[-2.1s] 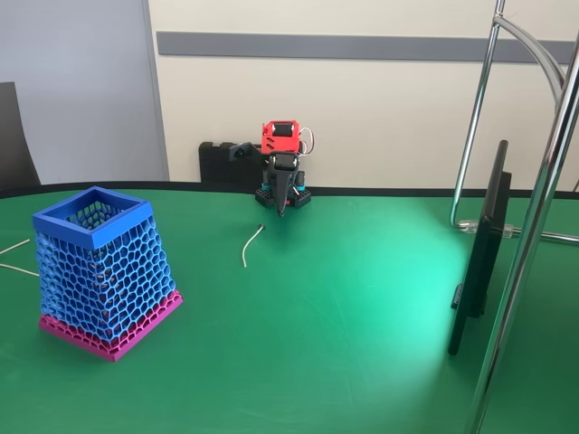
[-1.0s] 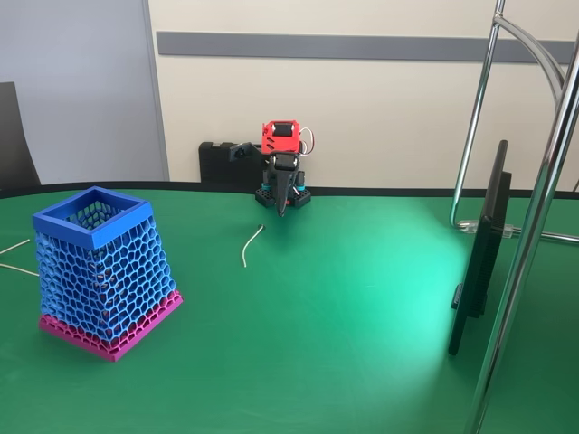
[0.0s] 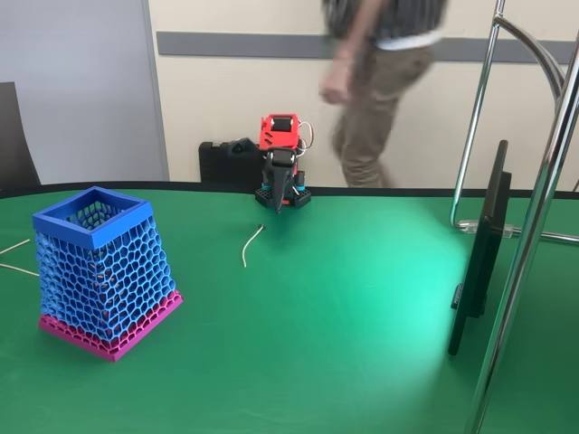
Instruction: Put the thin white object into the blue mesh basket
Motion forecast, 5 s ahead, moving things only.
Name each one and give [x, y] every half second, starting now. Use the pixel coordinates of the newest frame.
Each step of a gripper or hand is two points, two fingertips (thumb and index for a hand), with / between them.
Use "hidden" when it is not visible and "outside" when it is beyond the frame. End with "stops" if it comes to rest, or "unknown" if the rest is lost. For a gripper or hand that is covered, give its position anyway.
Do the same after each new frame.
gripper: [279, 216]/[279, 216] [275, 203]/[275, 203] [270, 206]/[270, 206] [269, 217]/[271, 218] [264, 218]/[272, 220] [263, 221]/[272, 223] [264, 227]/[272, 229] [260, 227]/[268, 229] [261, 228]/[269, 230] [260, 231]/[268, 233] [260, 230]/[262, 231]

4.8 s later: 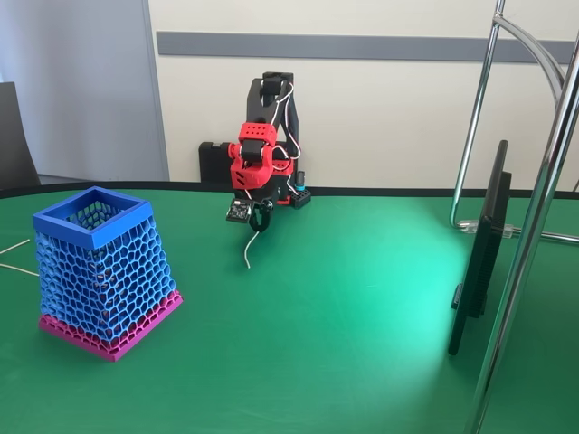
thin white cord with metal end: [251, 245] [250, 246] [252, 241] [253, 217] [226, 174] [183, 163] [116, 151] [81, 154] [82, 168] [83, 173] [94, 204]
passerby's hand: outside outside outside outside [24, 11]/[21, 17] [63, 11]/[59, 17] outside outside outside outside outside
gripper: [260, 230]/[262, 231] [260, 232]/[261, 232] [264, 233]/[265, 234] [268, 228]/[269, 228] [252, 202]/[253, 202] [221, 192]/[222, 191] [151, 174]/[151, 173] [98, 168]/[97, 166] [107, 180]/[94, 165] [104, 186]/[71, 156] [126, 214]/[90, 191]

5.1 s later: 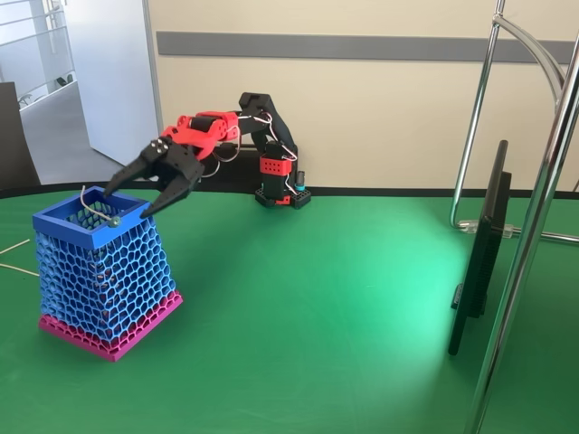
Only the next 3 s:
gripper: [134, 220]/[96, 199] [180, 225]/[140, 205] [279, 208]/[265, 189] [296, 191]/[297, 180] [292, 204]/[292, 204] [287, 218]/[287, 218] [287, 218]/[287, 218]

